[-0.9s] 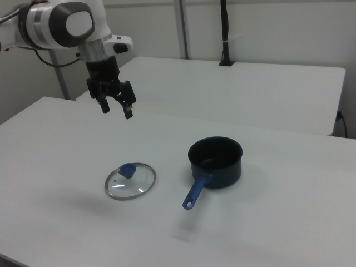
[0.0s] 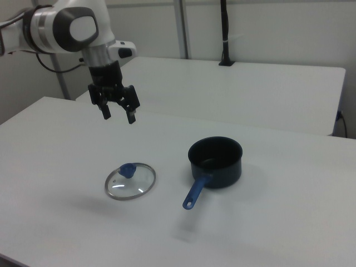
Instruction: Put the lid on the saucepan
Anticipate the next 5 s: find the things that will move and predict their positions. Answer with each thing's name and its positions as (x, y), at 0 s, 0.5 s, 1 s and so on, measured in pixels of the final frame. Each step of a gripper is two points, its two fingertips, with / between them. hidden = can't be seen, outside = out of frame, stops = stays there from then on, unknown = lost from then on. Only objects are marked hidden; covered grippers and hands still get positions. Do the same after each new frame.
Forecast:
glass lid with blue knob: (130, 181) (130, 181) (130, 181) (130, 181) (129, 181) (136, 165) (163, 154) (194, 143) (203, 143) (210, 144) (214, 145)
gripper: (133, 122)/(110, 119) (143, 143)/(120, 140) (149, 164)/(125, 163) (140, 169)/(116, 169) (135, 173)/(120, 173) (141, 160)/(125, 160) (167, 131)/(152, 131) (200, 131)/(183, 131) (212, 135)/(195, 135) (218, 137)/(202, 137) (218, 139)/(202, 139)

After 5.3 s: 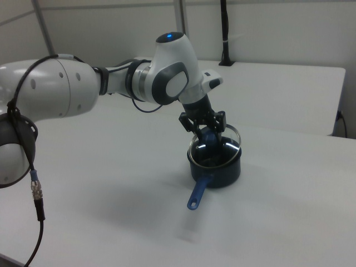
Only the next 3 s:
gripper: (220, 140)/(203, 140) (220, 140)/(204, 140) (221, 133)/(205, 133) (217, 138)/(201, 137) (219, 138)/(198, 137) (220, 128)/(194, 127) (161, 105)/(137, 103)

